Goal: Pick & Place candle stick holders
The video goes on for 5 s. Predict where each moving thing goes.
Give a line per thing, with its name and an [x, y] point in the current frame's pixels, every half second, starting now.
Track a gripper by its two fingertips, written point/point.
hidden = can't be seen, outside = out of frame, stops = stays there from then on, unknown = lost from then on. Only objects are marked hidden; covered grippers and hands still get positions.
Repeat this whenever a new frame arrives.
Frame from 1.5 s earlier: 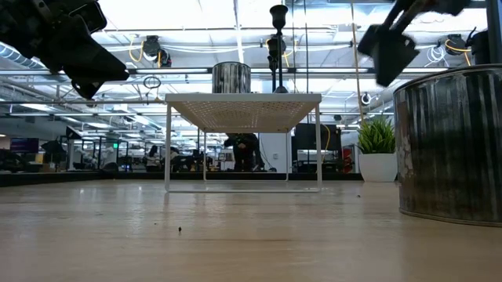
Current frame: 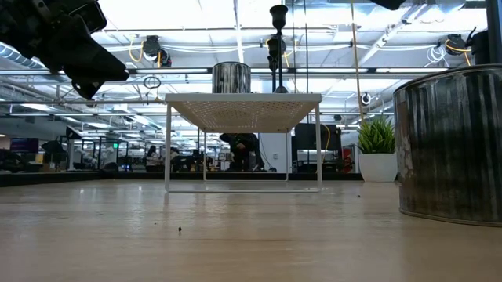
robot's right gripper: outside outside/[366, 1] outside/[388, 4] outside/[419, 59] [472, 39]/[398, 85] [491, 56]/[401, 96] outside/[407, 94] outside/[414, 101] outside/[412, 118] outside/[406, 131] [494, 137]/[398, 143]

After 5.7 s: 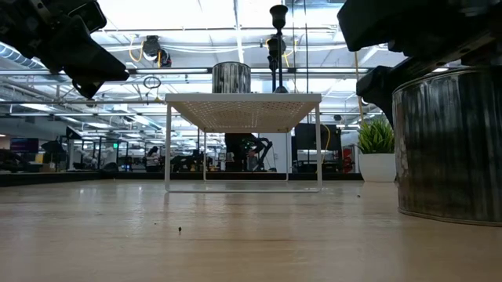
ribbed weathered metal candle holder: [460, 146] [460, 146] [460, 146] [459, 146] [458, 146] [452, 146] [443, 137] [415, 86] [354, 31] [321, 20] [289, 9]
robot's left gripper: [129, 75]/[125, 68] [129, 75]/[125, 68] [129, 75]/[125, 68] [129, 75]/[125, 68] [129, 75]/[125, 68] [129, 75]/[125, 68] [129, 75]/[125, 68] [132, 66]/[129, 58] [140, 39]/[137, 29] outside outside
robot's right gripper: outside/[416, 162] outside/[420, 163] outside/[417, 163] outside/[413, 162] outside/[411, 162] [498, 151]/[411, 161] [480, 151]/[400, 157] [447, 91]/[384, 119] outside/[331, 45] outside outside

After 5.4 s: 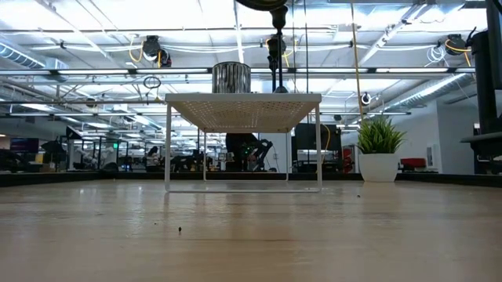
ribbed weathered metal candle holder: [263, 0] [262, 0] [261, 0] [254, 0] [253, 0] [246, 0] hidden hidden hidden hidden [215, 0]
robot's left gripper: outside outside outside outside outside outside outside outside outside outside [254, 3]/outside
robot's right gripper: outside outside/[271, 1] outside/[269, 0] outside outside outside outside outside outside outside outside

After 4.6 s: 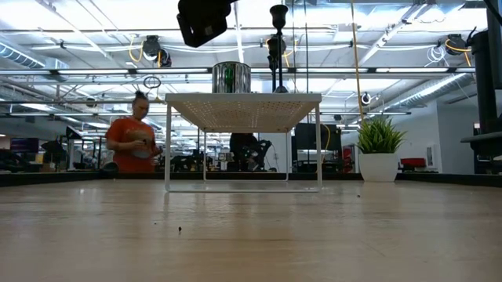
ribbed weathered metal candle holder: hidden [215, 0] [209, 0] [203, 0] [205, 0] [202, 9] [205, 22] [214, 48] [221, 67] stops
robot's left gripper: outside [255, 7]/outside [252, 22]/outside [239, 28]/outside [237, 18]/outside [216, 29]/[245, 1] [214, 41]/[245, 19] [210, 67]/[244, 51] [223, 88]/[258, 73] [231, 95]/[266, 81] [226, 97]/[264, 86]
robot's right gripper: outside outside outside/[244, 1] outside outside outside [422, 2]/[419, 14] [436, 27]/[436, 28] [430, 32]/[430, 32] stops

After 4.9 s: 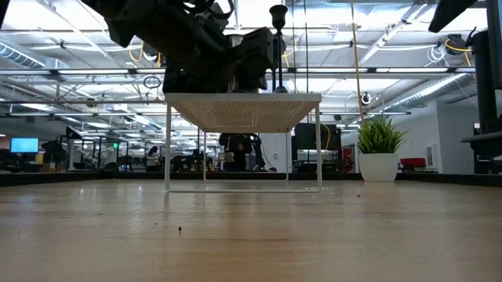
robot's left gripper: [228, 98]/[266, 86] [222, 93]/[261, 83] [223, 87]/[261, 78] [219, 66]/[255, 57] [219, 34]/[252, 23] outside outside [152, 21]/outside [174, 70]/[192, 54] [181, 74]/[200, 60] [174, 66]/[190, 50]
robot's right gripper: [428, 33]/[428, 33] [428, 33]/[428, 33] [427, 33]/[427, 33] [427, 32]/[427, 32] [427, 32]/[427, 32] [427, 32]/[427, 32] [427, 32]/[427, 32] [421, 24]/[421, 24] [420, 22]/[420, 22] [420, 22]/[420, 22] [422, 18]/[422, 18]

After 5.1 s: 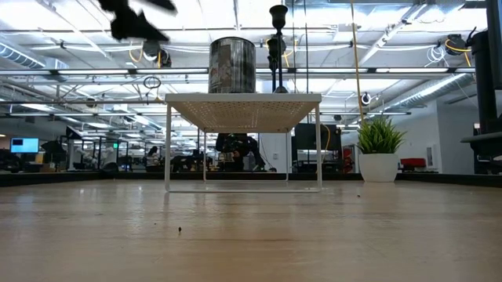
robot's left gripper: [172, 44]/[180, 18] outside outside outside [129, 30]/outside [146, 52]/[120, 13] [150, 65]/[131, 31] [140, 58]/[118, 25] [124, 56]/[95, 22] [130, 71]/[103, 40] [131, 82]/[110, 52]
robot's right gripper: outside outside outside outside [423, 16]/[423, 16] [413, 35]/[413, 35] [418, 71]/[418, 71] [412, 74]/[412, 74] [413, 65]/[413, 65] [410, 67]/[410, 67] [432, 41]/[432, 41]

